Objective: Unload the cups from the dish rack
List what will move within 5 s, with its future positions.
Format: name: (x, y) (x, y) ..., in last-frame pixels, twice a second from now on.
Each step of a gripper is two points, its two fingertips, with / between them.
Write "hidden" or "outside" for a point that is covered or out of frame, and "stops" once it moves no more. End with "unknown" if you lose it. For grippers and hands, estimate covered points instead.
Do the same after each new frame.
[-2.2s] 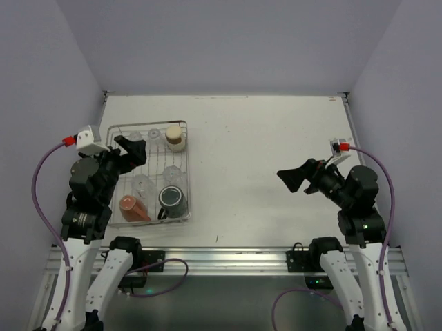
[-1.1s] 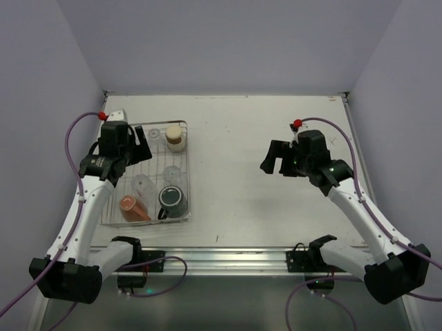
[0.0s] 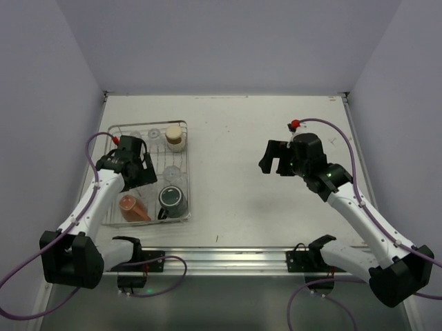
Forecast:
large clear glass: (144, 187) (144, 187) (143, 162) (167, 146) (186, 145) (193, 146) (197, 144) (222, 141) (272, 147) (304, 154) (309, 156)
robot's left gripper: (130, 189)/(152, 182) (133, 187)/(150, 183) (124, 157)/(142, 151) (152, 144)/(166, 141) (173, 147)/(183, 146) (179, 146)/(187, 146) (184, 147)/(191, 147) (164, 134)/(181, 133) (158, 155)/(182, 152) (156, 161)/(181, 160) (156, 164)/(180, 163)
robot's right gripper: (260, 162)/(283, 164) (261, 163)/(284, 164) (241, 148)/(260, 149) (209, 136)/(213, 145) (211, 130)/(208, 141) (203, 130)/(200, 140) (198, 136)/(198, 137) (219, 139)/(219, 139) (268, 131)/(268, 132) (299, 148)/(299, 148) (299, 147)/(306, 150)

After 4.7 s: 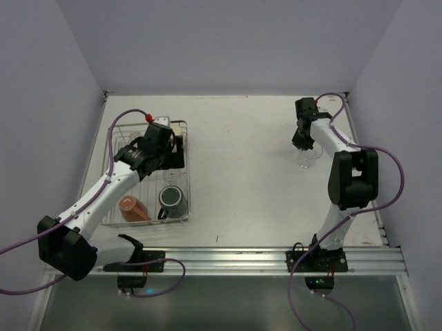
large clear glass: (173, 177) (173, 177) (173, 177) (173, 177) (173, 177) (173, 177) (172, 148) (184, 147) (195, 146) (201, 151) (210, 154)
robot's left gripper: (156, 162)/(181, 161) (156, 164)/(181, 163) (158, 171)/(181, 170) (163, 175)/(185, 174) (163, 178)/(183, 177) (164, 176)/(182, 175) (158, 148)/(178, 147) (174, 146)/(191, 148) (180, 144)/(196, 147) (188, 149)/(203, 151) (155, 131)/(179, 129)
robot's right gripper: (301, 148)/(302, 149) (296, 146)/(306, 150) (289, 130)/(302, 135) (290, 136)/(304, 140) (289, 137)/(303, 142) (281, 140)/(295, 143) (238, 142)/(249, 145) (215, 136)/(216, 145) (201, 137)/(199, 146) (201, 140)/(201, 140) (210, 143)/(210, 144)

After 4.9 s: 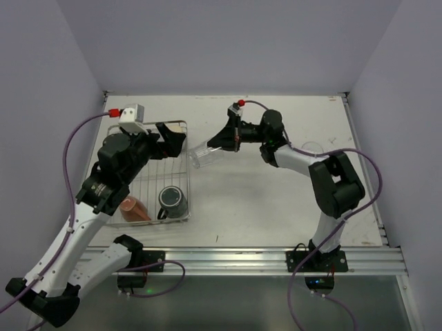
large clear glass: (206, 154) (244, 150) (278, 158) stops
cream and brown cup: (175, 138) (175, 138) (175, 138) (175, 138) (175, 138) (175, 138) (175, 138) (174, 133) (181, 120) (197, 129) (204, 134)
robot's left gripper: (161, 134)/(184, 134) (153, 142)/(178, 136) (154, 140)/(179, 134) (158, 134)/(181, 128) (157, 137)/(180, 132) (161, 136)/(184, 132) (164, 136)/(184, 132) (165, 131)/(181, 129) (161, 108)/(177, 105) (189, 133)/(198, 133) (193, 131)/(200, 132)
robot's right gripper: (208, 145)/(208, 145) (238, 142)/(238, 142) (269, 154)/(269, 154) (271, 154)/(271, 154) (266, 153)/(276, 154) (267, 144)/(279, 145) (268, 144)/(280, 145) (268, 142)/(282, 144) (238, 136)/(251, 139) (223, 126)/(224, 132) (224, 127)/(221, 133)

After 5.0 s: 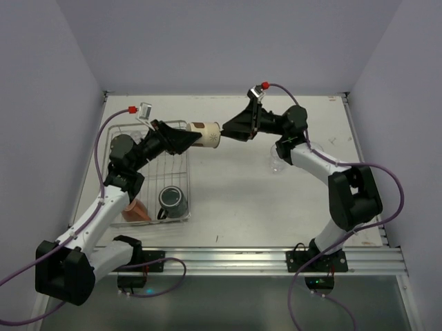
cream and brown cup: (204, 134) (206, 135) (209, 137) (231, 143) (247, 155) (253, 160) stops
small clear glass: hidden hidden hidden (155, 137) (155, 137) (155, 137) (155, 137) (155, 137) (155, 137) (155, 137) (156, 111)
robot's left gripper: (194, 131)/(200, 133) (197, 132)/(202, 134) (192, 130)/(203, 133) (140, 125)/(163, 115) (137, 141)/(160, 131) (141, 140)/(163, 131) (144, 139)/(165, 131) (146, 139)/(166, 132) (148, 138)/(163, 133) (149, 137)/(161, 133) (143, 108)/(156, 104)
robot's right gripper: (223, 127)/(220, 133) (215, 128)/(215, 130) (216, 130)/(216, 130) (227, 129)/(227, 129) (241, 156)/(241, 156) (246, 159)/(246, 159) (240, 156)/(251, 154) (243, 145)/(255, 144) (244, 148)/(256, 148) (244, 150)/(256, 149) (226, 146)/(241, 146)

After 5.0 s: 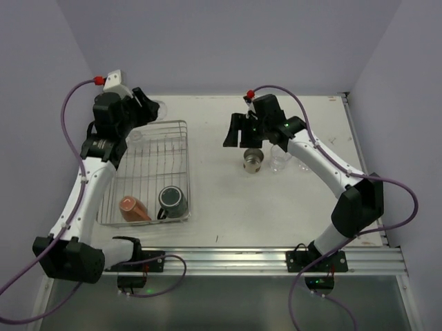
small clear glass: (156, 110) (184, 131) (190, 133) (197, 135) (204, 137) (238, 124) (267, 135) (276, 141) stops
robot's left gripper: (145, 108)/(157, 104) (176, 128)/(183, 129) (182, 129)/(187, 132) (193, 133)/(198, 136) (188, 131)/(200, 136) (137, 124)/(159, 113) (120, 139)/(142, 126) (120, 139)/(141, 127) (122, 141)/(142, 130) (127, 145)/(145, 137) (132, 141)/(143, 136)
robot's right gripper: (225, 144)/(239, 145) (214, 131)/(219, 137) (211, 127)/(210, 136) (200, 130)/(200, 134) (202, 134)/(202, 134) (238, 118)/(238, 118) (264, 132)/(264, 132) (270, 140)/(270, 140) (266, 140)/(273, 141) (268, 137)/(278, 139) (271, 128)/(283, 130)

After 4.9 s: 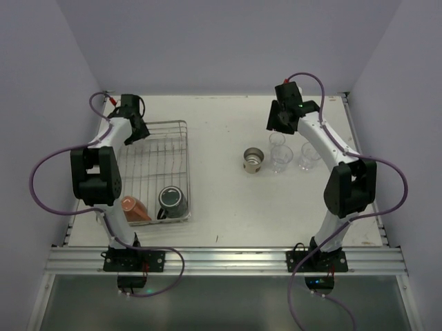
small clear glass: (136, 139) (133, 111) (168, 125) (191, 131) (196, 132) (198, 133) (216, 128) (240, 128) (252, 137) (255, 142) (256, 143)
robot's left gripper: (132, 142)/(143, 137) (125, 114)/(136, 108) (165, 128)/(172, 126) (190, 130)/(193, 134) (192, 130)/(195, 134) (195, 131)/(198, 135) (180, 125)/(194, 127) (143, 138)/(166, 129) (149, 159)/(173, 152) (157, 174)/(182, 170) (156, 187)/(181, 184)
robot's right gripper: (271, 128)/(282, 131) (260, 125)/(272, 128) (228, 126)/(235, 130) (206, 127)/(206, 134) (206, 124)/(205, 130) (200, 130)/(200, 130) (211, 128)/(211, 128) (237, 115)/(238, 116) (244, 139)/(245, 139) (249, 140)/(250, 140) (247, 141)/(253, 141)

